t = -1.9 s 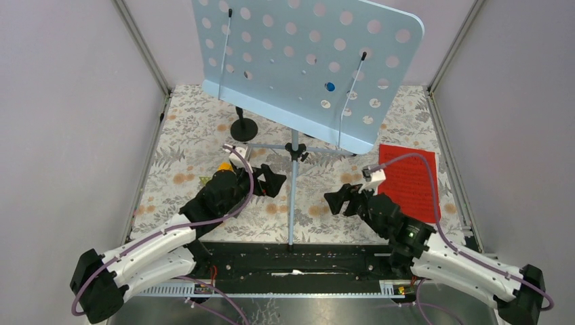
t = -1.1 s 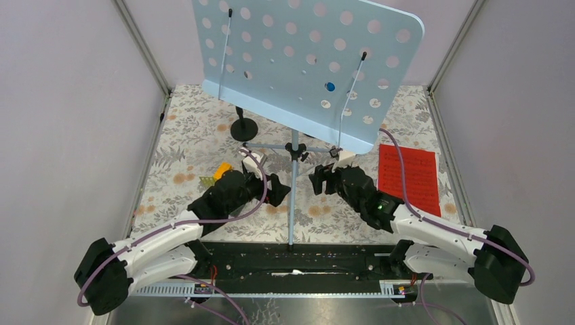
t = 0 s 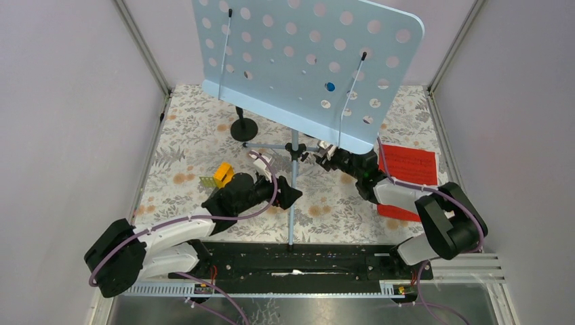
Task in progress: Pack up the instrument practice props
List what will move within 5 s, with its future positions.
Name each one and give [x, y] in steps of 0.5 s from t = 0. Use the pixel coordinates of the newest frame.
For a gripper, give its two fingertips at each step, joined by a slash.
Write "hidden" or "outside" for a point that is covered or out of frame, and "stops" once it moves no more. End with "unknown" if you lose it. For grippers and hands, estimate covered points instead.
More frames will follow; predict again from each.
light blue music stand: [304, 90] [312, 93] [320, 96] [332, 78] [331, 105] [326, 100] [326, 97] [330, 95] [332, 94] stops
robot's left gripper: [287, 183]/[302, 192] [297, 184]/[300, 186] [304, 183]/[307, 185] [306, 162]/[309, 164] [311, 178]/[314, 180] [309, 173]/[311, 176] [313, 172]/[316, 174] [316, 172]/[318, 174] [318, 173]/[320, 175] [317, 171]/[321, 175] [288, 194]/[308, 208]
robot's right gripper: [314, 154]/[322, 142] [309, 150]/[313, 143] [316, 154]/[321, 147] [315, 146]/[317, 144] [317, 162]/[318, 159] [323, 174]/[337, 157] [319, 171]/[333, 154] [310, 167]/[324, 147] [299, 155]/[317, 136] [299, 150]/[312, 137] [298, 151]/[311, 137]

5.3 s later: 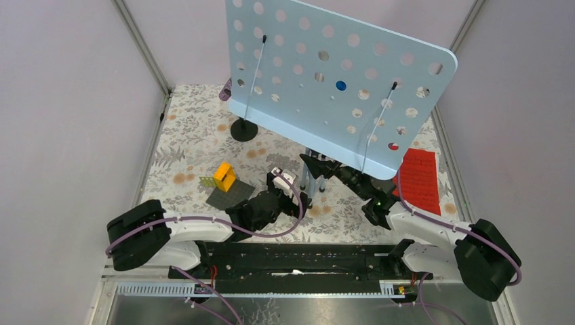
light blue music stand: [336, 93] [345, 96] [374, 100] [409, 96] [422, 94] [415, 117] [393, 128] [383, 129] [382, 138] stops
robot's left gripper: [290, 185]/[311, 198] [306, 179]/[326, 194] [317, 179]/[326, 187] [315, 188]/[323, 196] [312, 193]/[321, 202] [315, 199]/[317, 200] [319, 200]/[320, 201] [318, 198]/[318, 198] [315, 191]/[324, 196] [302, 178]/[322, 189] [258, 165]/[284, 170]
robot's right gripper: [301, 153]/[313, 140] [304, 155]/[316, 142] [316, 150]/[329, 141] [333, 146]/[346, 144] [343, 145]/[356, 149] [353, 147]/[365, 155] [350, 153]/[363, 160] [341, 150]/[353, 157] [339, 164]/[361, 169] [350, 169]/[374, 176] [355, 166]/[379, 171]

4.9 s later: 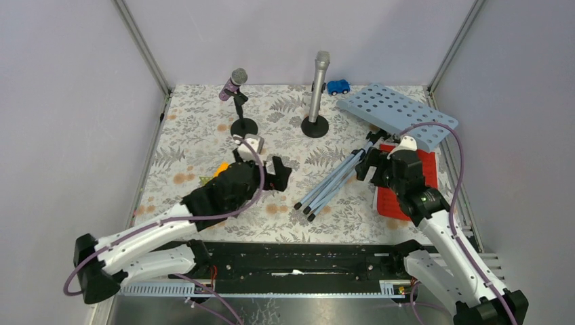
silver microphone: [319, 84] [319, 84] [319, 84] [319, 84] [313, 96] [306, 110] [299, 125] [292, 140] [286, 155] stops
black microphone stand: [315, 113] [315, 113] [315, 113] [315, 113] [308, 125] [300, 141] [293, 156] [290, 169] [287, 182] stops
robot's left gripper: [265, 163]/[290, 168] [217, 166]/[246, 167] [213, 175]/[242, 176] [211, 177]/[240, 178] [212, 177]/[241, 178] [213, 177]/[243, 179] [214, 176]/[242, 180] [232, 171]/[258, 178] [250, 170]/[274, 183] stops
robot's right gripper: [357, 167]/[381, 172] [324, 110]/[348, 114] [308, 84]/[333, 89] [306, 87]/[329, 90] [312, 93]/[323, 94] [306, 115]/[318, 113] [284, 157]/[291, 149] [283, 175]/[287, 161] [283, 174]/[290, 149] [279, 170]/[289, 151] [281, 167]/[285, 156]

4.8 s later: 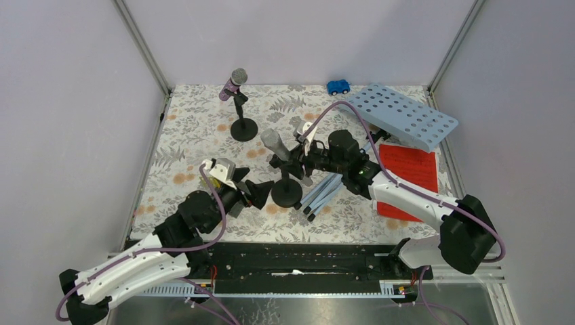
robot's left gripper: [250, 169]/[273, 180] [254, 172]/[277, 184] [256, 169]/[279, 183] [258, 169]/[280, 184] [259, 170]/[281, 184] [260, 171]/[282, 187] [260, 158]/[282, 176] [278, 154]/[293, 177] [285, 155]/[297, 178] stops
robot's right gripper: [280, 166]/[286, 156] [290, 159]/[290, 146] [295, 159]/[290, 148] [295, 172]/[290, 161] [296, 175]/[289, 152] [307, 186]/[301, 157] [310, 189]/[309, 159] [312, 189]/[313, 159] [292, 180]/[297, 153] [284, 163]/[292, 140] [281, 155]/[284, 143]

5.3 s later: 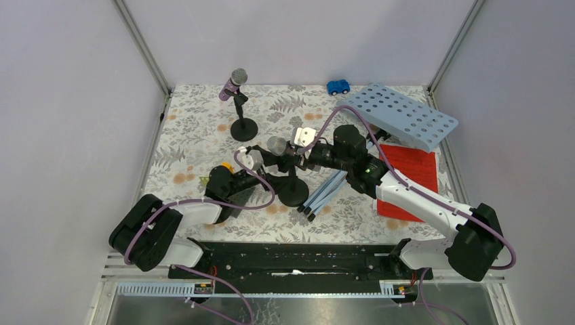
silver microphone: [291, 153] [294, 152] [336, 170] [372, 187] [371, 197] [367, 202] stops
robot's left gripper: [289, 157]/[297, 175] [293, 160]/[295, 166] [293, 155]/[296, 162] [290, 152]/[299, 168] [281, 148]/[294, 162] [256, 147]/[273, 150] [241, 158]/[263, 154] [227, 163]/[252, 165] [223, 171]/[248, 172] stops
robot's right gripper: [281, 156]/[284, 144] [285, 154]/[288, 142] [342, 130]/[354, 123] [369, 167]/[381, 167] [370, 178]/[381, 180] [357, 187]/[377, 190] [357, 170]/[381, 173] [332, 180]/[348, 169] [305, 201]/[312, 178] [285, 172]/[293, 153] [282, 161]/[283, 156]

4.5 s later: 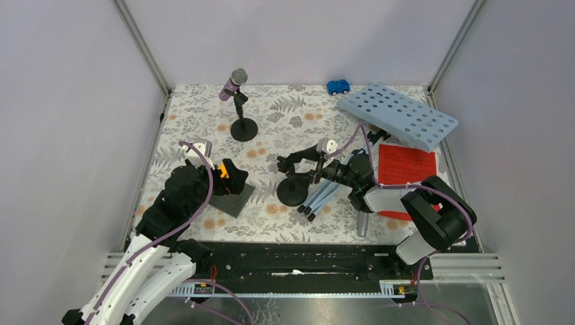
black microphone stand: [291, 182] [290, 178] [285, 138] [296, 117] [307, 108] stops
robot's left gripper: [222, 171]/[246, 172] [221, 170]/[246, 171] [221, 170]/[246, 171] [221, 171]/[246, 172] [219, 171]/[245, 171] [212, 170]/[238, 165] [215, 149]/[240, 139] [184, 157]/[212, 146] [187, 175]/[215, 167] stops
robot's right gripper: [286, 173]/[294, 153] [282, 161]/[284, 156] [274, 122]/[277, 118] [287, 91]/[290, 89] [295, 99]/[312, 91] [321, 114]/[345, 110] [336, 171]/[357, 171] [290, 159]/[308, 149] [243, 125]/[256, 104] [229, 110]/[241, 90] [226, 100]/[240, 81]

